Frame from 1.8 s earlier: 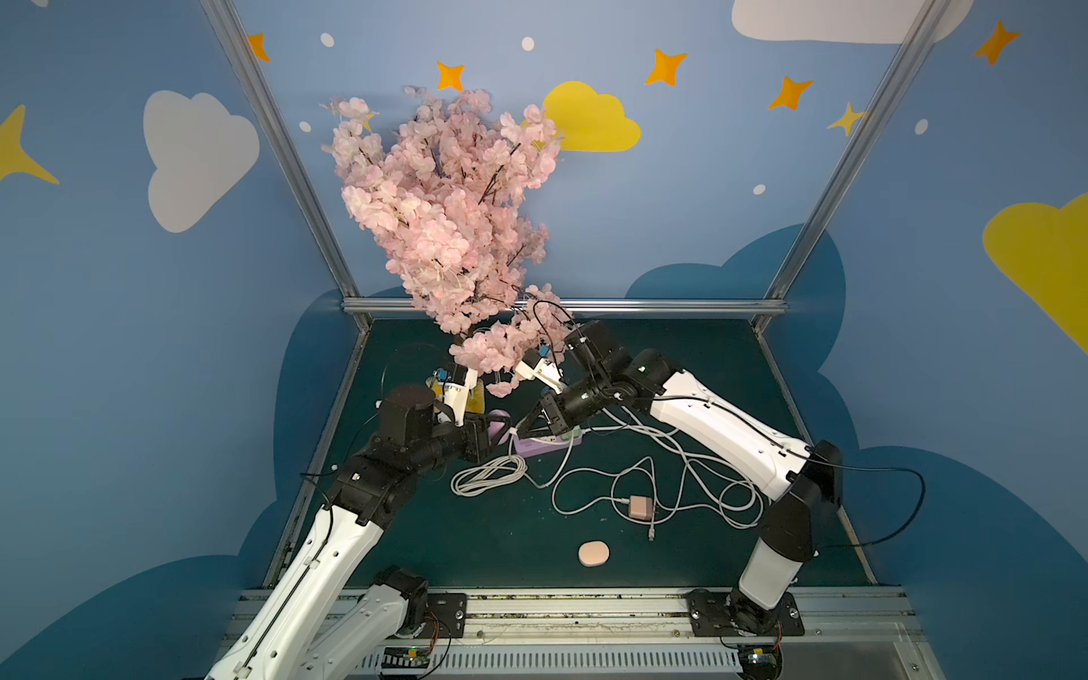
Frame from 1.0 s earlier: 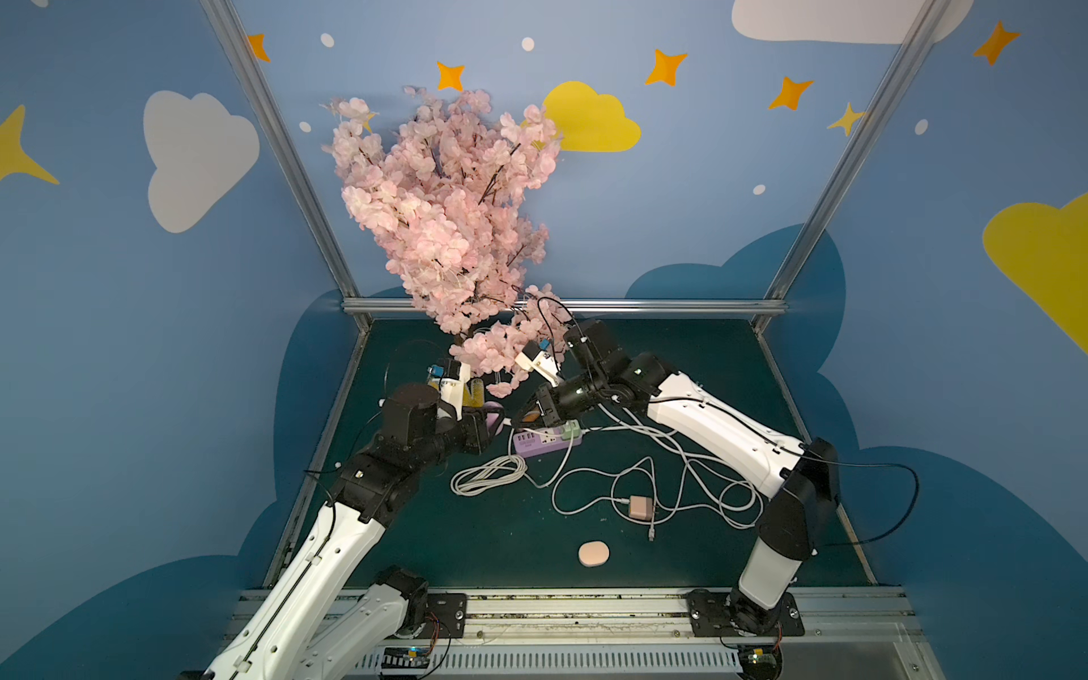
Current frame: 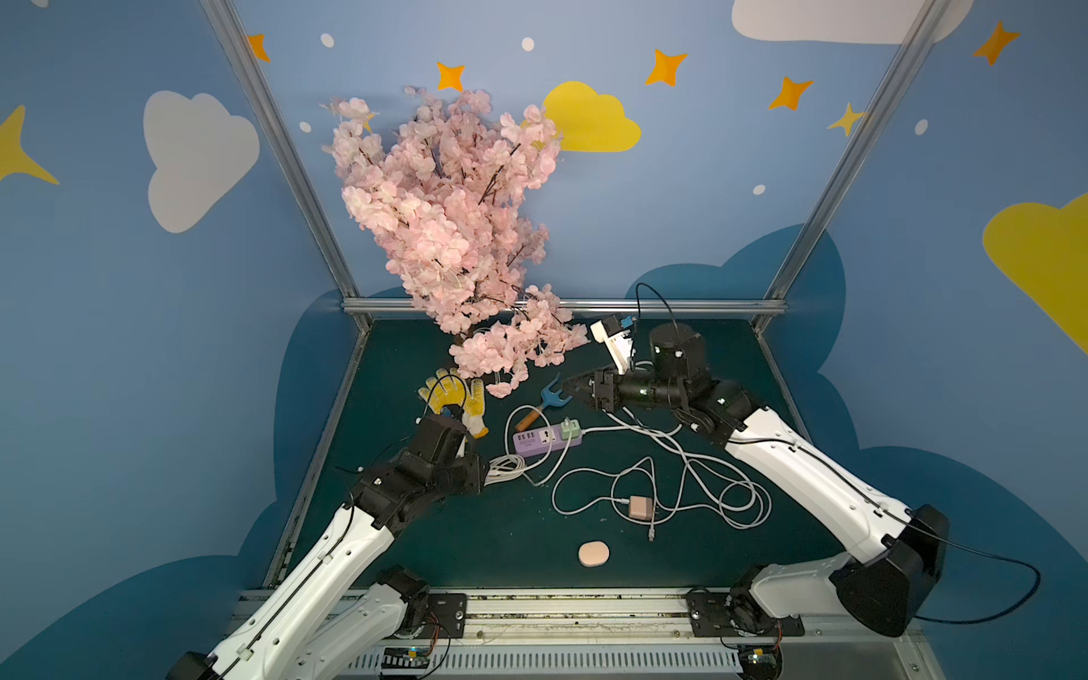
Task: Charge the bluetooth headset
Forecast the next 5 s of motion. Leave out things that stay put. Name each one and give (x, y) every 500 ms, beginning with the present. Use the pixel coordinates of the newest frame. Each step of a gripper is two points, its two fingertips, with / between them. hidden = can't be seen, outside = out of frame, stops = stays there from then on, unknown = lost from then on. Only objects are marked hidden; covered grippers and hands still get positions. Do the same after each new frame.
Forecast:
purple earbud case: hidden (471, 517) (469, 521) (465, 531) (460, 533) (456, 531) (454, 530) (451, 527) (446, 520) stops
left gripper: (478, 466)/(481, 483) (469, 500)/(475, 511) (463, 513)/(475, 516) (454, 519)/(473, 515) (440, 505)/(458, 504) (421, 487)/(436, 491) (426, 477)/(440, 481) (435, 472)/(448, 475) (420, 478)/(434, 480) (436, 457)/(451, 462) (453, 449)/(468, 456)
right gripper: (563, 382)/(564, 398) (566, 391)/(567, 405) (565, 395)/(567, 409) (564, 396)/(566, 410) (564, 397)/(566, 411) (564, 398)/(566, 411) (564, 399)/(565, 413) (563, 402)/(564, 415) (570, 416)/(574, 431) (606, 482)/(618, 497) (620, 514)/(637, 523)

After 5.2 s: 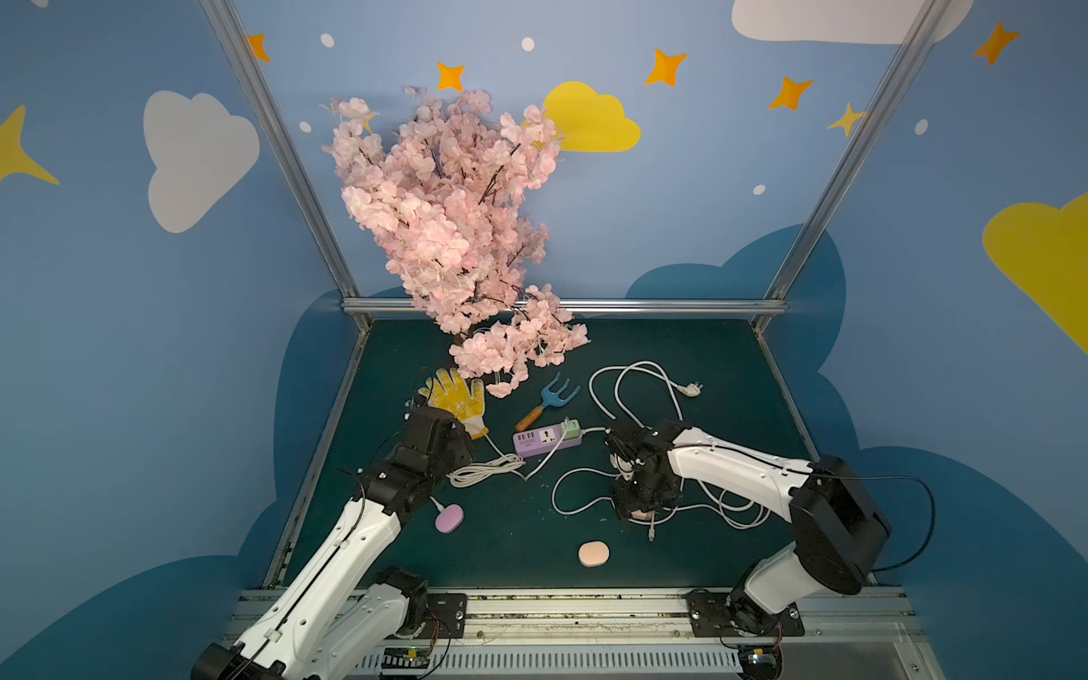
pink charger plug: (641, 507) (640, 507) (637, 508) (630, 504) (611, 494) (620, 474) (585, 439) (569, 415) stops
loose white charging cable: (637, 491) (637, 491) (637, 491) (638, 490) (641, 486) (649, 476) (648, 471) stops
left gripper: (456, 449)/(471, 456) (458, 449)/(473, 456) (459, 450)/(474, 457) (464, 449)/(478, 459) (474, 442)/(484, 459) (519, 433)/(517, 459) (558, 442)/(546, 469) (578, 439)/(566, 466) (573, 422)/(580, 433) (565, 412)/(576, 420) (562, 411)/(573, 420)
right gripper: (617, 507)/(634, 515) (608, 498)/(623, 505) (604, 498)/(615, 501) (606, 491)/(612, 493) (607, 472)/(612, 477) (624, 439)/(627, 445) (602, 394)/(604, 401) (585, 372)/(587, 379) (585, 367)/(587, 374) (580, 369)/(582, 378) (568, 386)/(575, 401)

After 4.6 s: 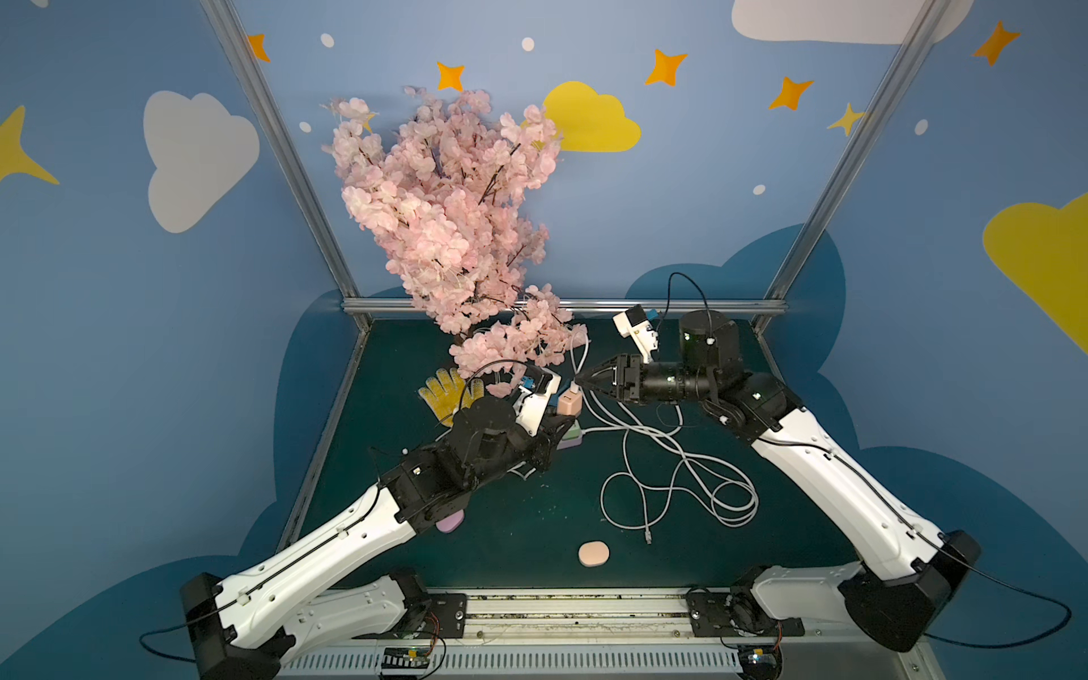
pink charger plug: (569, 403) (569, 407) (569, 411) (543, 416) hidden hidden hidden hidden hidden hidden hidden
left gripper: (564, 410)/(575, 418) (562, 411)/(573, 421) (559, 413)/(571, 423) (492, 428)/(505, 440) (480, 440)/(493, 452) (501, 450)/(513, 464) (523, 435)/(529, 455) stops
right gripper: (575, 374)/(578, 386) (567, 389)/(574, 405) (559, 405)/(569, 423) (535, 410)/(547, 427) (531, 417)/(542, 433) (541, 427)/(551, 442) (549, 420)/(561, 433) (578, 406)/(590, 419) (590, 425)/(602, 439) (585, 434)/(596, 448) (597, 421)/(607, 436)

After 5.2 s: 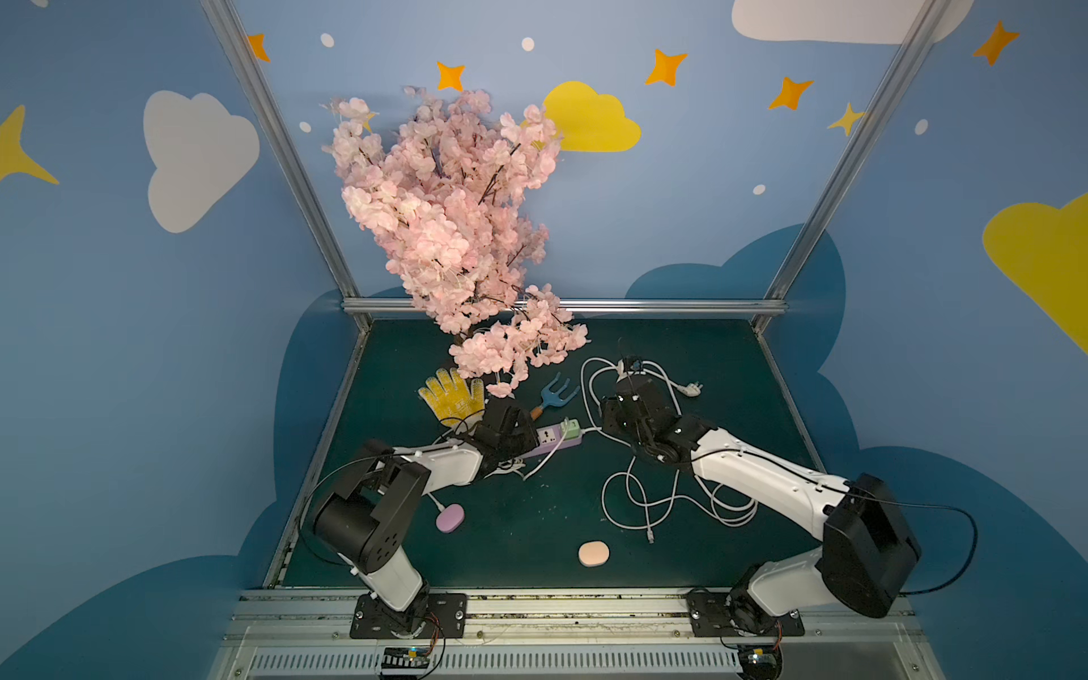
right gripper: (602, 416)/(612, 432) (570, 441)/(581, 456) (553, 443)/(563, 458) (548, 439)/(558, 454) stops

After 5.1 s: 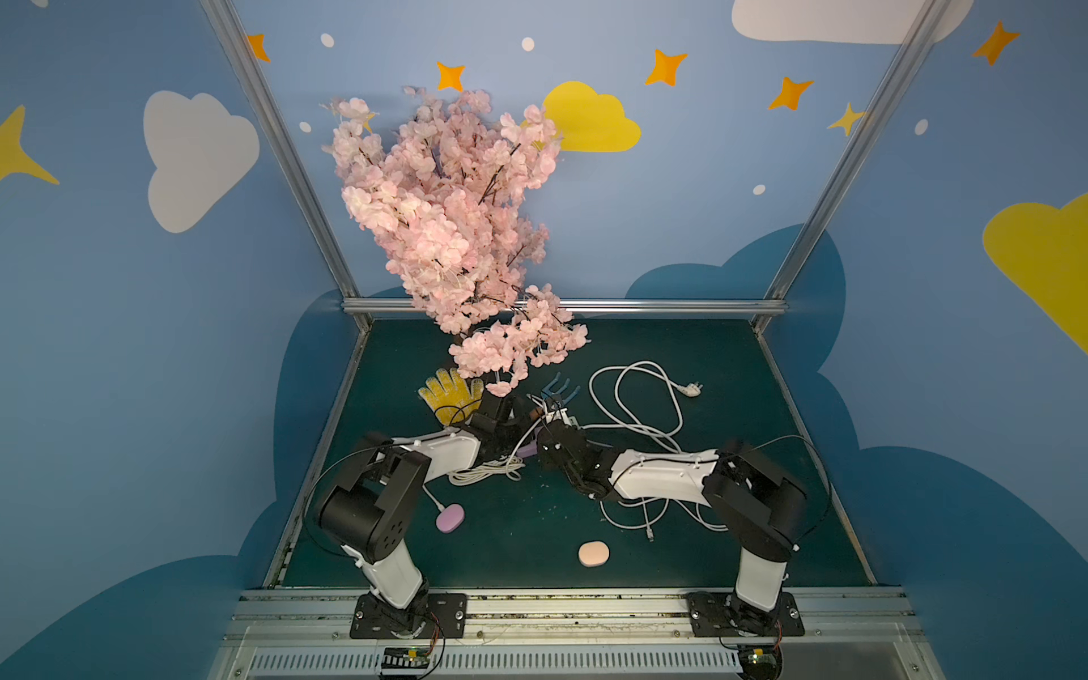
right gripper: (539, 440)/(549, 456) (534, 439)/(546, 452) (536, 437)/(547, 450) (537, 435)/(549, 448) (537, 433)/(549, 447) (537, 432)/(549, 446) (536, 431)/(549, 443) (538, 432)/(551, 445) (541, 436)/(554, 450) (544, 439)/(556, 455) (562, 434)/(574, 450)

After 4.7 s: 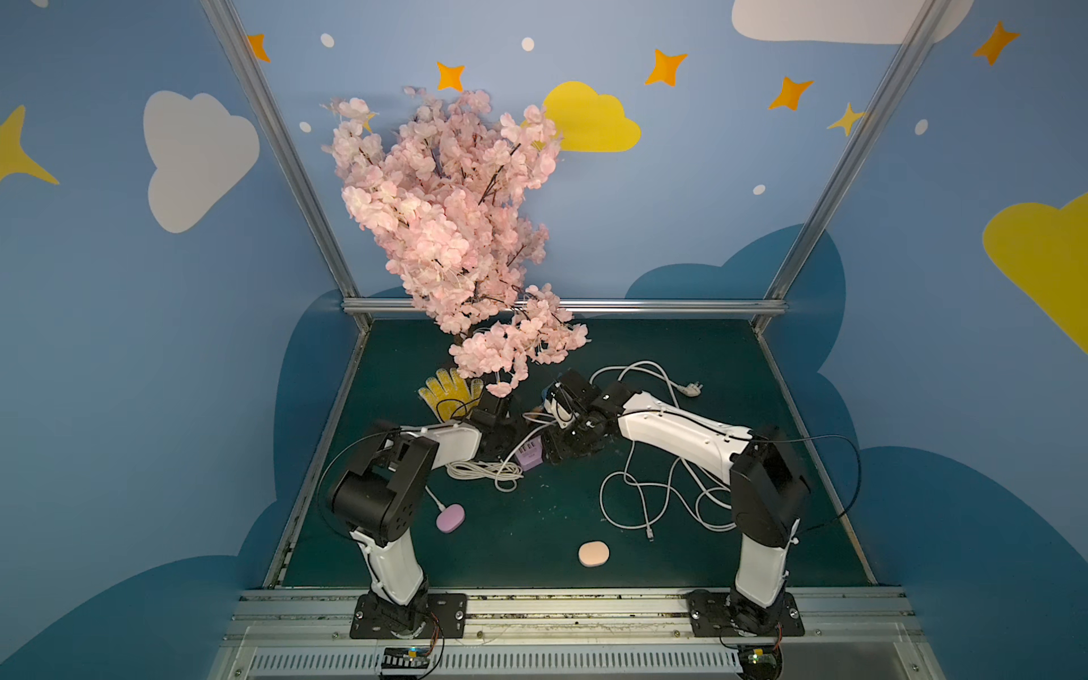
left gripper: (513, 435)/(517, 457) (507, 437)/(508, 457) (501, 438)/(500, 457) (505, 442)/(502, 461) (512, 445)/(507, 466) (507, 444)/(502, 464) (507, 444)/(501, 464) (506, 443)/(501, 463) (508, 435)/(502, 455) (513, 421)/(507, 441) (486, 429)/(486, 446)
right gripper: (546, 440)/(558, 457) (573, 429)/(585, 445) (600, 419)/(613, 433) (590, 420)/(601, 430) (571, 423)/(578, 430) (571, 423)/(578, 430) (581, 408)/(588, 415) (575, 422)/(581, 428) (581, 426)/(589, 433) (608, 450)/(621, 460) (625, 484)/(639, 492)

